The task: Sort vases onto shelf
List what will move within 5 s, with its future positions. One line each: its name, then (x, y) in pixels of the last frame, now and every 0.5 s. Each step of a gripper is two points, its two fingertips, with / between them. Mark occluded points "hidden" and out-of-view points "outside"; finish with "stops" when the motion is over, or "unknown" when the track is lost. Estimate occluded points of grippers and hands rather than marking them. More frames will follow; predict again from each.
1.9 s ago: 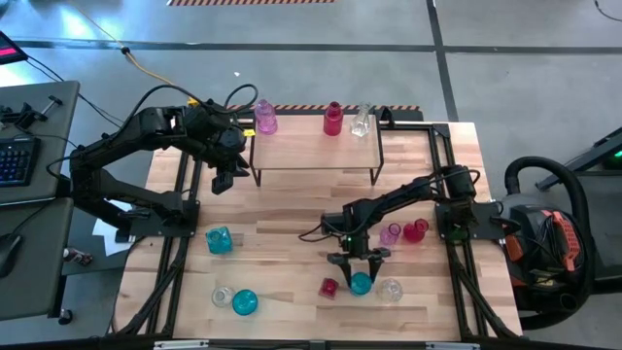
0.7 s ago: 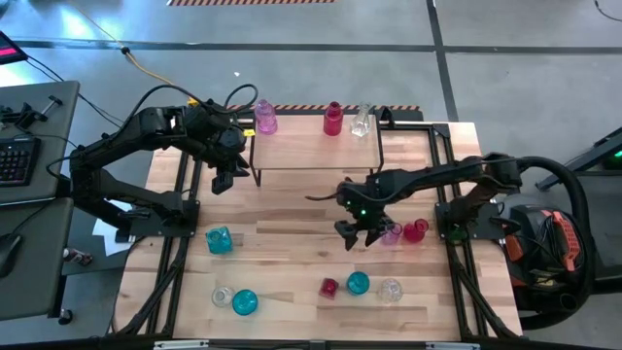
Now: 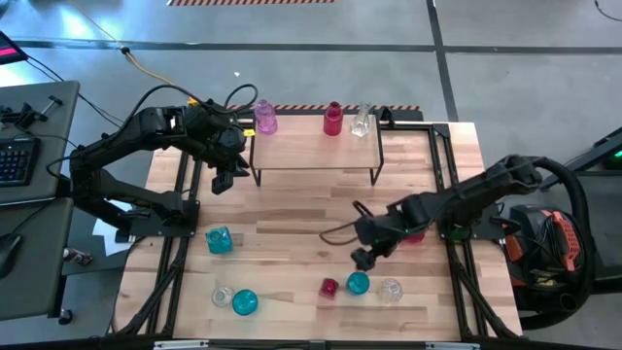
teal glass vase: (358, 283) (357, 284) (356, 285) (356, 285) (356, 285) (356, 285) (355, 286) (355, 287) (355, 285) (356, 276) (358, 266)
robot's right gripper: (358, 269)/(372, 258) (359, 280)/(372, 267) (356, 285)/(367, 270) (357, 285)/(364, 277) (357, 284)/(362, 277) (357, 282)/(362, 276) (356, 288)/(364, 278) (357, 289)/(366, 280) (358, 285)/(364, 280) (358, 274)/(363, 271) (359, 264)/(364, 261)

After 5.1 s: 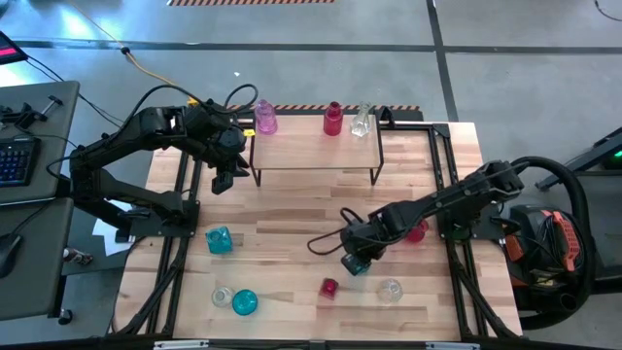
teal glass vase: (359, 264) (354, 261) (345, 243) (336, 221) (328, 189) (324, 186) (305, 188) (301, 190) (306, 201) (310, 213) (313, 227)
robot's right gripper: (358, 264)/(363, 260) (352, 261)/(357, 258) (348, 243)/(353, 239) (340, 220)/(344, 216) (329, 184)/(333, 181) (317, 162)/(321, 160) (323, 177)/(326, 174) (316, 192)/(320, 188) (293, 204)/(300, 195) (283, 216)/(292, 204) (308, 230)/(310, 213)

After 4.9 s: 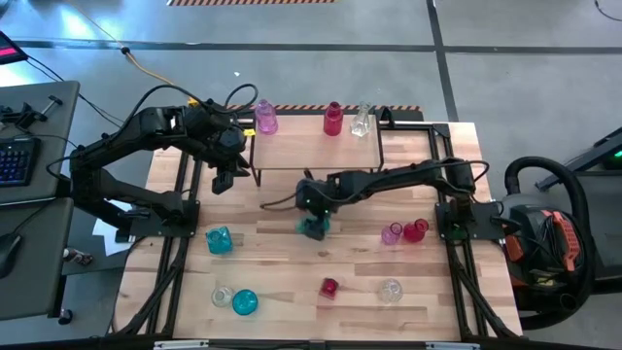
teal glass vase: (313, 225) (315, 234) (315, 231) (315, 230) (315, 229) (314, 227) (302, 212) (287, 176) (292, 151) (297, 149) (297, 144)
robot's right gripper: (306, 228)/(309, 212) (316, 244)/(313, 227) (314, 237)/(310, 220) (316, 237)/(310, 218) (317, 239)/(313, 220) (315, 238)/(314, 222) (297, 223)/(301, 207) (279, 181)/(290, 170) (283, 151)/(298, 144) (286, 151)/(299, 143) (283, 144)/(296, 136)

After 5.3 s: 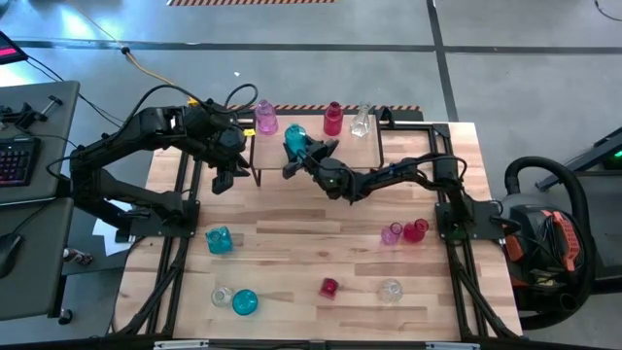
teal glass vase: (296, 141) (298, 136) (300, 130) (300, 132) (300, 134) (300, 134) (300, 134) (300, 134) (300, 134) (300, 133) (298, 126)
robot's right gripper: (286, 142)/(300, 134) (289, 133)/(303, 126) (289, 132)/(303, 126) (289, 133)/(303, 126) (288, 136)/(304, 127) (289, 134)/(306, 126) (289, 131)/(306, 122) (289, 128)/(306, 118) (288, 155)/(305, 144) (285, 152)/(301, 141) (286, 146)/(301, 134)

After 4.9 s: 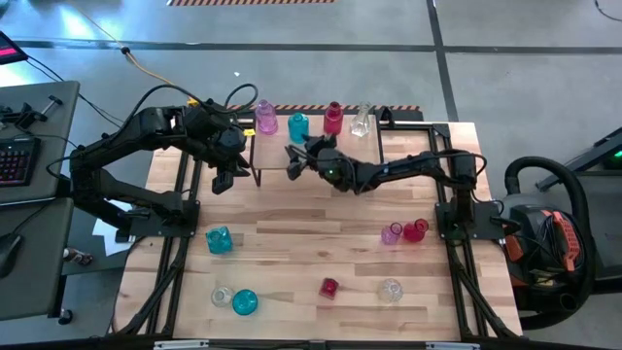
robot's right gripper: (286, 147)/(301, 135) (286, 142)/(301, 130) (289, 145)/(305, 134) (311, 149)/(330, 142) (330, 161)/(348, 155) (325, 138)/(343, 131) (326, 125)/(344, 117) (326, 117)/(343, 109) (323, 119)/(339, 110) stops

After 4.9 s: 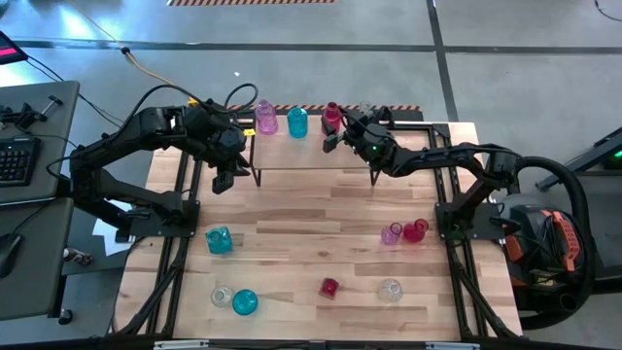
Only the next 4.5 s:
robot's right gripper: (322, 118)/(337, 108) (327, 117)/(345, 106) (328, 151)/(346, 138) (329, 199)/(343, 187) (338, 250)/(349, 242) (386, 274)/(398, 266) (401, 281)/(416, 273) (397, 286)/(413, 278) (393, 288)/(410, 281) (396, 284)/(409, 279)

